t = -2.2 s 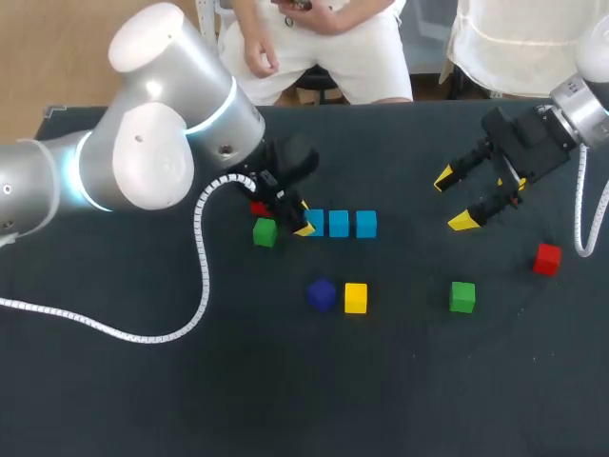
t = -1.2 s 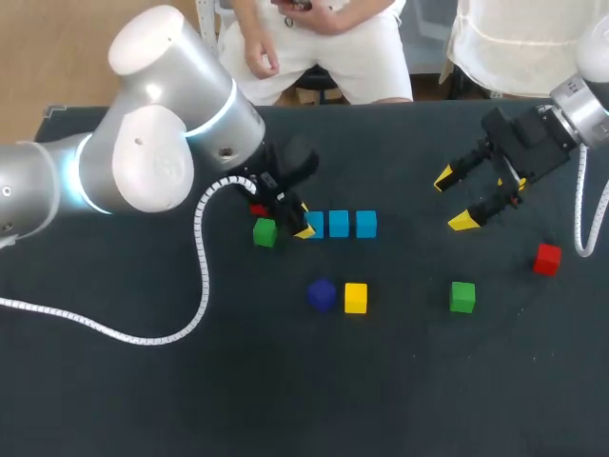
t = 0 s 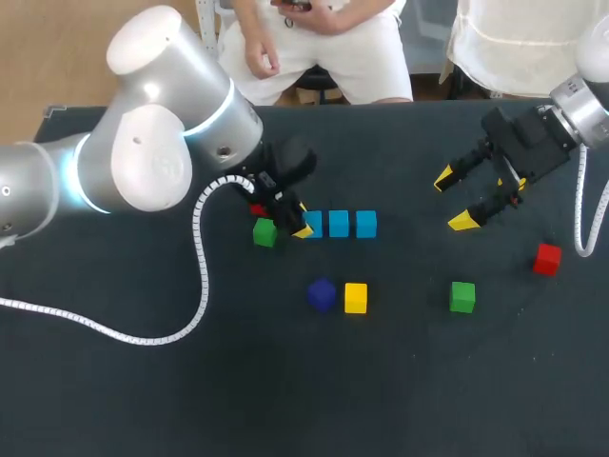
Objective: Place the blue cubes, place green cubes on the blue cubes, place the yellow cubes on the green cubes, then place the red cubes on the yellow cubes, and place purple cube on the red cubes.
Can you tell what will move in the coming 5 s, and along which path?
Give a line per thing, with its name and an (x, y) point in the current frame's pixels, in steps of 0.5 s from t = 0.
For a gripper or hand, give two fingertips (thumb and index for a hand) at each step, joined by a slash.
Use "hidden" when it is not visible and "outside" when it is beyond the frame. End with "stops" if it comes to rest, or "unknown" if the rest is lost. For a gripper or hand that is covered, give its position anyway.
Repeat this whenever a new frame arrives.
robot's left gripper: (303, 220)/(306, 233) (302, 216)/(307, 237) (301, 206)/(309, 243) (308, 213)/(310, 233) (307, 217)/(309, 231) (305, 208)/(311, 240) (307, 217)/(309, 231) stops

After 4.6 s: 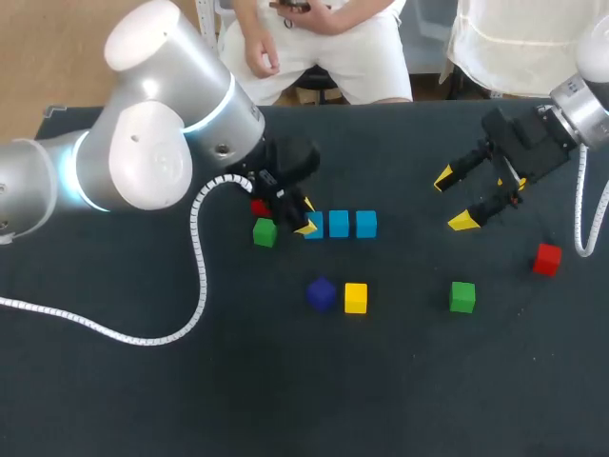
human hand on the left: (277, 70)/(271, 73) (277, 70)/(271, 73) (277, 70)/(271, 73) (277, 70)/(271, 73) (277, 70)/(271, 73) (276, 70)/(270, 73) (276, 70)/(270, 73) (277, 70)/(271, 74) (277, 70)/(272, 74) (279, 66)/(274, 70) (283, 55)/(278, 61)
robot's left gripper: (308, 215)/(310, 229) (308, 216)/(310, 230) (307, 214)/(308, 227) (306, 214)/(308, 228) (307, 215)/(308, 228) (306, 212)/(309, 233) (309, 199)/(313, 238) (300, 195)/(299, 235) (279, 199)/(279, 243) (272, 196)/(269, 241) (273, 192)/(268, 237)

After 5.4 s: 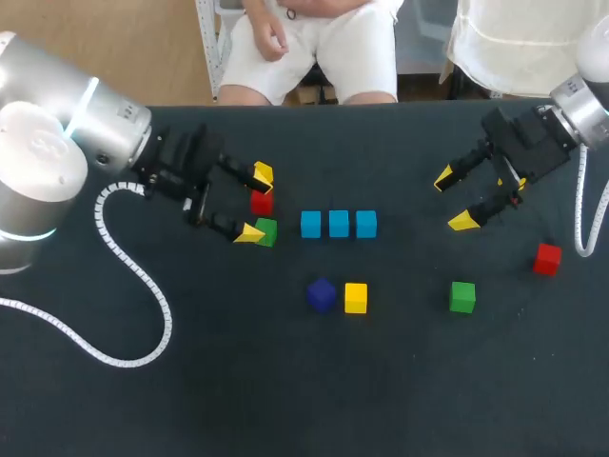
human hand on the right: outside outside outside outside (293, 0)/(281, 6) (293, 0)/(281, 5) (291, 4)/(281, 14) (279, 23)/(284, 50) outside outside outside
robot's left gripper: (268, 191)/(260, 235) (267, 190)/(259, 233) (264, 184)/(256, 227) (263, 178)/(254, 219) stops
robot's right gripper: (452, 225)/(439, 189) (452, 225)/(439, 189) (452, 225)/(439, 189) (452, 225)/(439, 189) (457, 220)/(446, 184) (479, 257)/(467, 219) (492, 306)/(483, 264) (488, 324)/(483, 274) (470, 312)/(462, 264) (465, 313)/(456, 266) (463, 311)/(454, 265)

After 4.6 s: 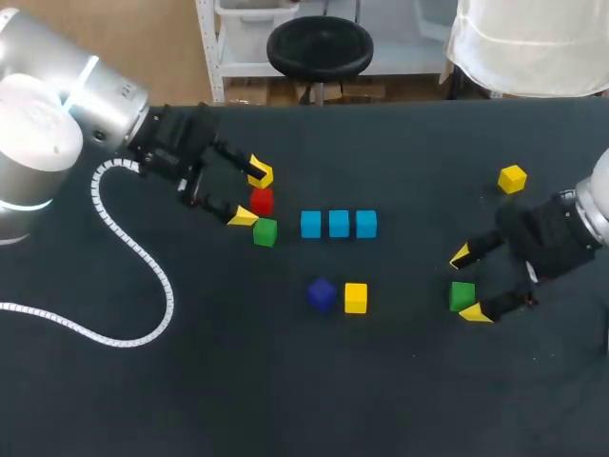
green cube: (462, 297) (461, 295) (460, 292) (459, 290) (456, 285) (448, 274) (426, 252) (404, 231) (400, 227) (400, 220) (389, 217)
human hand on the left: outside outside outside outside outside outside outside outside (259, 43)/(248, 51) (414, 31)/(404, 41) outside
robot's right gripper: (464, 314)/(456, 266) (463, 308)/(455, 267) (460, 303)/(453, 273) (461, 306)/(449, 261) (456, 292)/(451, 275) (450, 283)/(445, 268) (422, 251)/(417, 237) (402, 234)/(397, 220) (400, 233)/(395, 219) (400, 229)/(397, 215) (385, 221)/(383, 206)

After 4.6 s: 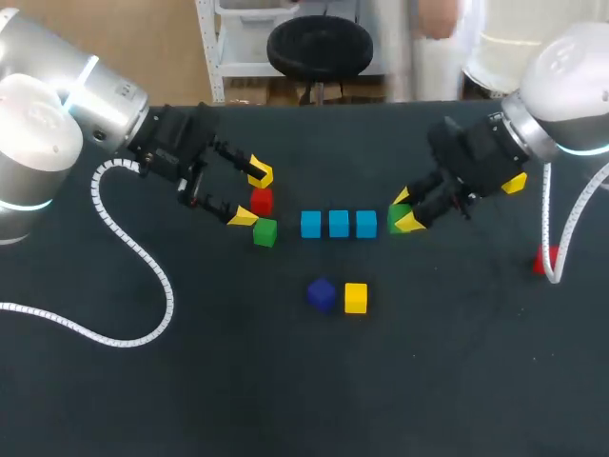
green cube: (401, 218) (386, 217) (370, 216) (361, 217) (359, 219) (359, 219) (357, 214) stops
robot's right gripper: (399, 226)/(397, 212) (379, 220)/(376, 204) (361, 222)/(359, 205) (360, 224)/(358, 208) (357, 226)/(355, 210) (358, 227)/(356, 211) (355, 220)/(354, 205) (355, 222)/(354, 207) (354, 220)/(353, 205) stops

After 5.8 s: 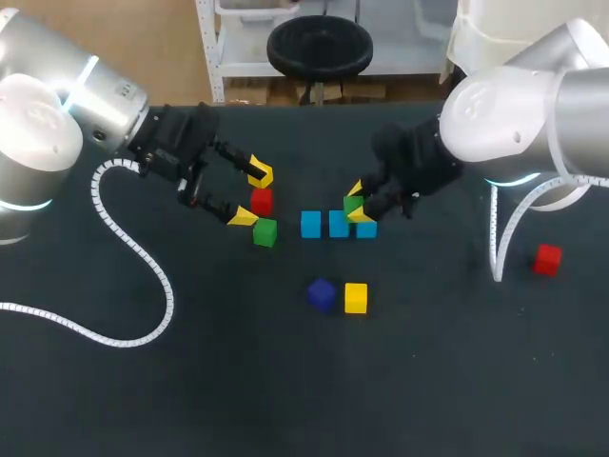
human hand on the right: outside outside outside outside outside (247, 31)/(259, 41) (128, 45)/(139, 57) outside outside outside outside
robot's left gripper: (264, 177)/(254, 218) (264, 177)/(254, 218) (264, 177)/(254, 218) (264, 177)/(254, 218) (264, 177)/(254, 218) (264, 177)/(254, 218) (264, 177)/(254, 218) (264, 177)/(254, 219) (277, 198)/(262, 243) (254, 211)/(240, 255) (258, 208)/(242, 247)
robot's right gripper: (353, 216)/(352, 202) (351, 218)/(350, 203) (351, 227)/(349, 192) (365, 222)/(362, 180) (393, 220)/(386, 178) (412, 218)/(404, 175) (418, 217)/(410, 174) stops

